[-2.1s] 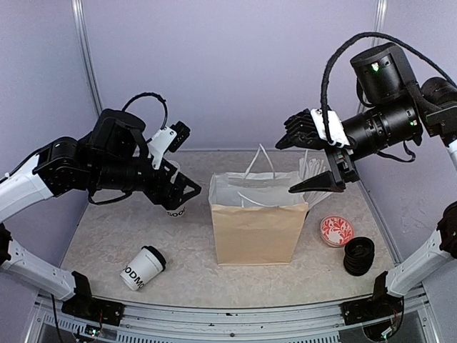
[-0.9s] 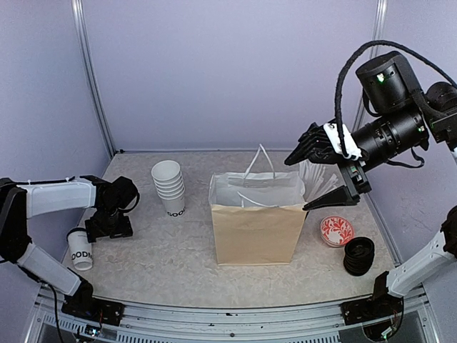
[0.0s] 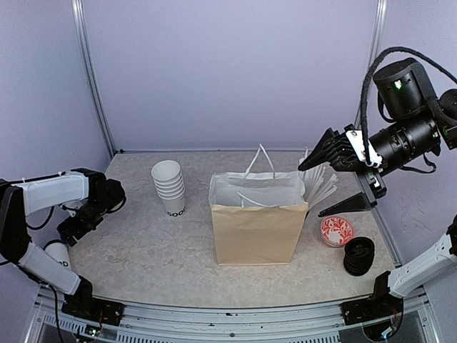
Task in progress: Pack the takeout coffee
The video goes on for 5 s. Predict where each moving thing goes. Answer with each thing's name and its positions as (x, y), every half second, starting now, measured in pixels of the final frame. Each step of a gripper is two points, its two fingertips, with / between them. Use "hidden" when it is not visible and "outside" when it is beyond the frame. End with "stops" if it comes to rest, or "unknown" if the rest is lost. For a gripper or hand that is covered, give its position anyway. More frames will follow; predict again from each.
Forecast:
white coffee cup with black lid: (60, 259) (60, 259) (65, 253) (70, 243) (69, 241) hidden (107, 145) (126, 143) (175, 166) (194, 172) (200, 175)
robot's left gripper: (63, 241)/(82, 225) (47, 261)/(59, 242) (53, 264)/(65, 247) (69, 260)/(83, 243) (72, 253)/(82, 239) (81, 225)/(94, 213) (99, 173)/(121, 163) (110, 152)/(129, 153) (172, 171)/(182, 191) (191, 175)/(193, 201) (197, 180)/(197, 206)
robot's right gripper: (319, 213)/(301, 168) (319, 218)/(301, 174) (319, 218)/(300, 174) (313, 220)/(294, 176) (314, 220)/(295, 177) (313, 220)/(296, 178) (290, 172)/(284, 129) (252, 138)/(253, 103) (235, 150)/(228, 116) (238, 167)/(224, 128) (233, 174)/(220, 141)

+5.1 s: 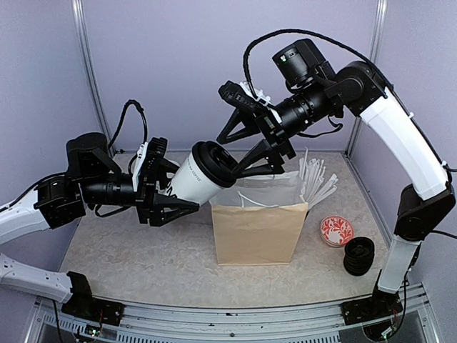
white coffee cup with black lid: (201, 175) (201, 174) (203, 174) (205, 172) (230, 126) (274, 104) (299, 117) (303, 159) (294, 180) (284, 197) (285, 218)
brown paper bag with white handles: (258, 219) (258, 219) (258, 219) (258, 219) (258, 219) (258, 219) (258, 219) (258, 219) (259, 222) (259, 226) (260, 232)
robot's left gripper: (197, 179)/(197, 205) (197, 177)/(198, 204) (198, 178)/(199, 205) (199, 176)/(201, 204) (179, 136)/(191, 170) (238, 140)/(246, 165) (252, 164)/(256, 179) (250, 176)/(252, 185) (253, 183)/(254, 186) (254, 189)/(254, 189) (255, 193)/(255, 193)
robot's right gripper: (232, 175)/(220, 143) (230, 183)/(217, 150) (229, 182)/(217, 151) (228, 178)/(218, 150) (243, 140)/(239, 112) (297, 112)/(302, 85) (326, 126)/(329, 95) (329, 171)/(323, 138) (314, 183)/(309, 153) (302, 203)/(296, 173) (295, 228)/(286, 196)

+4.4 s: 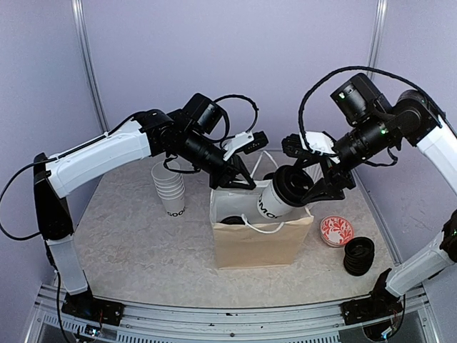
white coffee cup with black lid: (284, 193) (285, 214) (285, 235) (291, 247) (293, 253) (290, 254) (287, 254) (284, 252) hidden hidden hidden
brown paper bag with white handles: (259, 224) (260, 230) (260, 236) (265, 248) (269, 257) (269, 258) (268, 259) (269, 259) (271, 259) (273, 257) (273, 255)
white coffee cup with black lid: (234, 235) (235, 239) (236, 244) (239, 254) (242, 262) (244, 265) (246, 266) (247, 267) (250, 266) (250, 264) (250, 262)
robot's left gripper: (254, 187)/(254, 187) (254, 193)/(254, 193) (258, 195)/(260, 201) (251, 170)/(253, 190) (230, 163)/(241, 174) (241, 187)/(251, 197) (243, 204)/(252, 214) (244, 211)/(252, 221) (248, 218)/(255, 227) (247, 220)/(253, 228) (248, 222)/(254, 231)
robot's right gripper: (303, 199)/(297, 169) (296, 225)/(287, 194) (303, 243)/(291, 212) (309, 251)/(295, 220) (316, 263)/(301, 232) (310, 263)/(295, 233) (307, 265)/(292, 237) (304, 261)/(291, 233) (302, 261)/(289, 235) (298, 254)/(286, 227) (295, 255)/(284, 229)

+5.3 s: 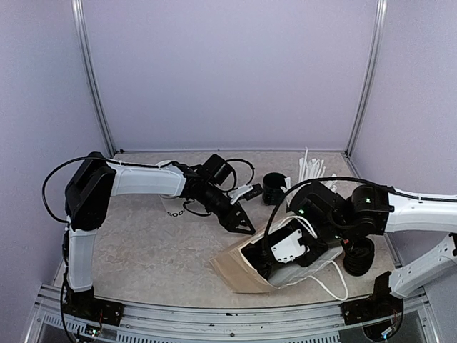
brown paper bag with white handles: (273, 256) (273, 259) (270, 263) (268, 261) (265, 257) (259, 252) (253, 247) (250, 242) (252, 241) (253, 238) (253, 234)
white coffee cup with black lid: (250, 262) (251, 268) (250, 276) (250, 277) (249, 277) hidden hidden hidden (232, 254) (232, 251) (234, 249)
robot's left gripper: (249, 226)/(253, 234) (246, 235)/(250, 243) (242, 240)/(245, 249) (234, 228)/(239, 236) (223, 204)/(230, 212) (221, 194)/(227, 203) (216, 171)/(221, 183) (224, 175)/(224, 189) (224, 176)/(224, 191) (234, 184)/(232, 198) (242, 185)/(242, 187)
robot's right gripper: (292, 254)/(281, 228) (289, 259)/(276, 234) (290, 269)/(276, 245) (291, 269)/(278, 246) (292, 268)/(277, 245) (284, 264)/(271, 238) (280, 265)/(265, 234) (274, 258)/(259, 227) (272, 258)/(259, 228) (268, 254)/(256, 228) (269, 253)/(254, 220)

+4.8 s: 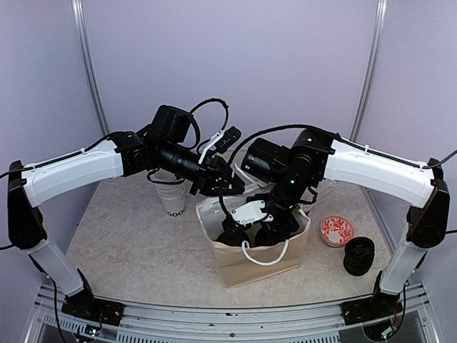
brown paper bag with white handles: (254, 237) (251, 231) (233, 218) (229, 214) stops
white paper-wrapped straw: hidden hidden (302, 182) (302, 182) (302, 182) (302, 183) (304, 169) (310, 138) (280, 149) (228, 182) hidden
robot's left gripper: (243, 186)/(243, 191) (240, 183)/(240, 183) (226, 167)/(227, 169) (217, 154)/(228, 168) (197, 134)/(215, 152) (188, 127)/(208, 144) (181, 119)/(206, 133) (171, 115)/(199, 125) (153, 118)/(184, 125) (150, 117)/(181, 125) (144, 116)/(173, 122)
robot's right gripper: (268, 255)/(254, 223) (265, 243)/(250, 208) (258, 200)/(248, 160) (306, 140)/(311, 124) (308, 154)/(314, 145) (304, 151)/(305, 151) (311, 133)/(311, 133) (331, 100)/(331, 100) (310, 102)/(310, 102) (227, 142)/(227, 142) (235, 152)/(231, 136)

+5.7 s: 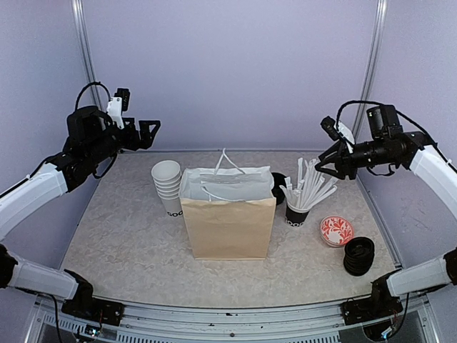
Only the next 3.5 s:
white paper-wrapped straw: (315, 196) (314, 196) (309, 195) (312, 176) (308, 137) (260, 168) (216, 189) hidden
robot's right gripper: (316, 168)/(320, 159) (322, 181)/(326, 173) (319, 177)/(319, 177) (339, 149)/(339, 149) (346, 105)/(346, 105) (286, 132)/(286, 132) (231, 158)/(231, 158) (240, 169)/(235, 149)

